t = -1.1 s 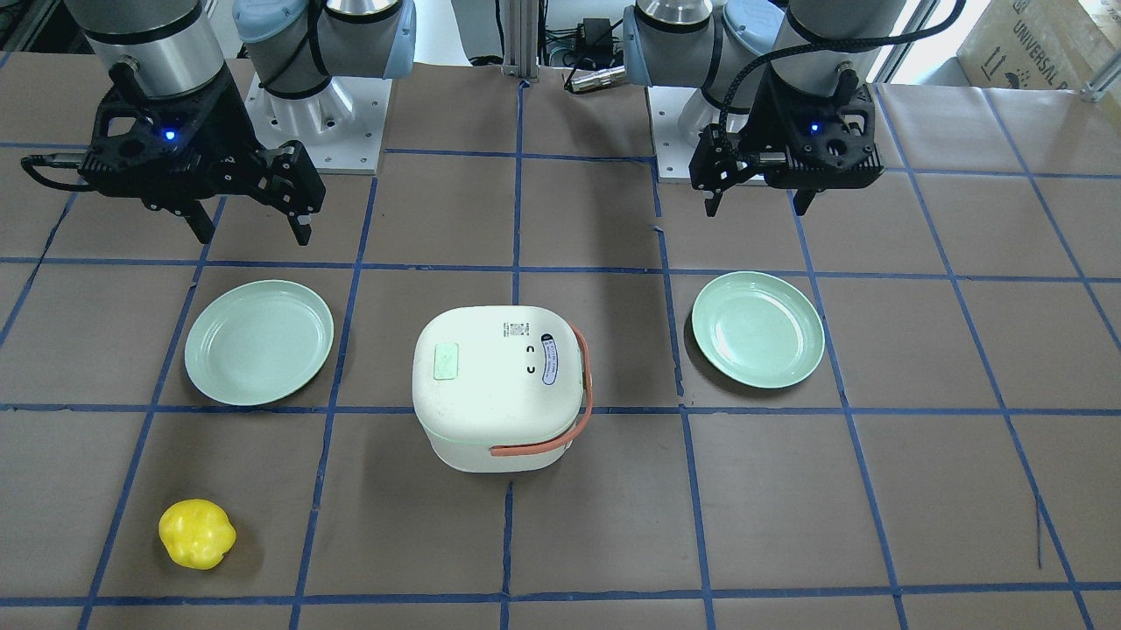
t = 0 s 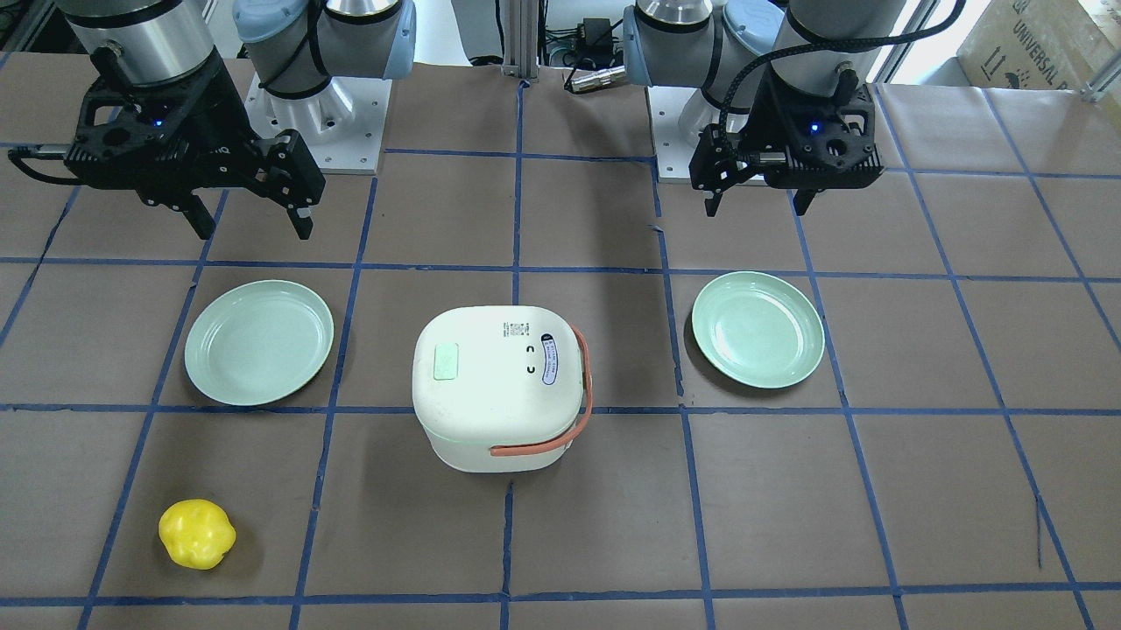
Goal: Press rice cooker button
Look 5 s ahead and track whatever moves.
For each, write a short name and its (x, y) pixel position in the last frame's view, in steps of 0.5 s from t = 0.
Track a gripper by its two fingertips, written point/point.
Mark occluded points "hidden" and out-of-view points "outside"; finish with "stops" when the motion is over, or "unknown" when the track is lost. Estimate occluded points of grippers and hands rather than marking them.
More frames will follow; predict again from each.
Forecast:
robot's right gripper: (304, 235)/(214, 234) (306, 236)/(217, 236) (311, 241)/(222, 242) (308, 252)/(221, 251) (287, 278)/(255, 278) (328, 313)/(328, 313) (398, 340)/(397, 340) (421, 346)/(421, 346) (436, 351)/(436, 351) (441, 358)/(441, 358) (444, 368)/(443, 368)

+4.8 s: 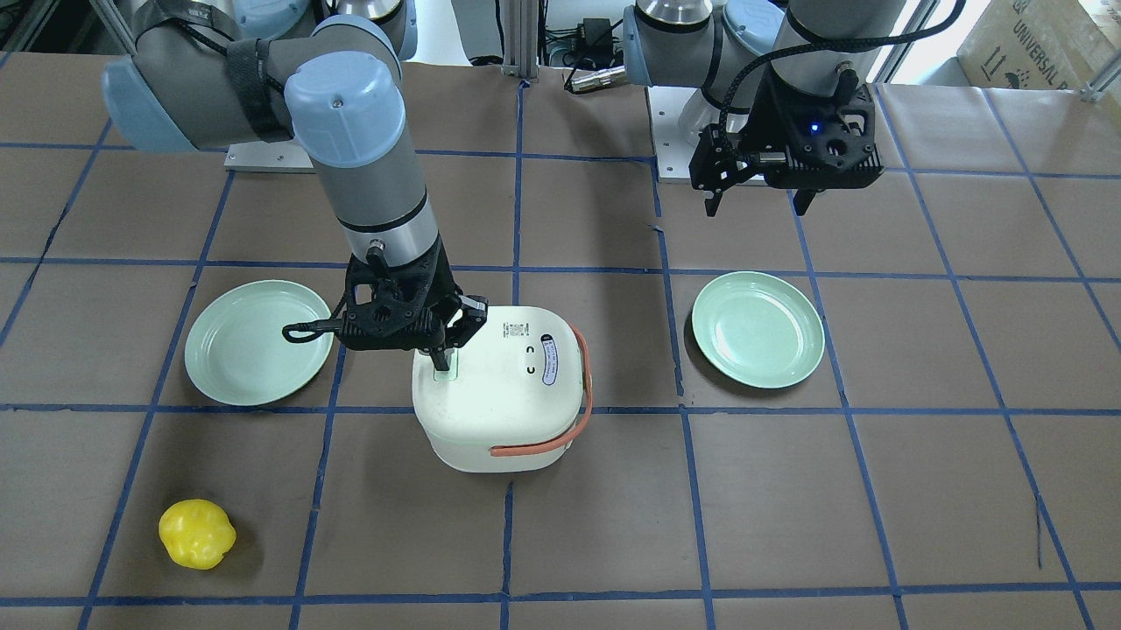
white rice cooker lid: (497, 373) (499, 367) (500, 359) (512, 351) (535, 341) (559, 332) (575, 326) stops
robot's right gripper: (443, 365)/(443, 365) (444, 369)/(443, 369) (440, 352)/(440, 352) (398, 341)/(388, 341) (357, 349)/(280, 345) (304, 336)/(214, 325) (298, 293)/(213, 281) (283, 291)/(196, 277) (285, 285)/(196, 275) (302, 271)/(217, 264) (300, 270)/(213, 262)

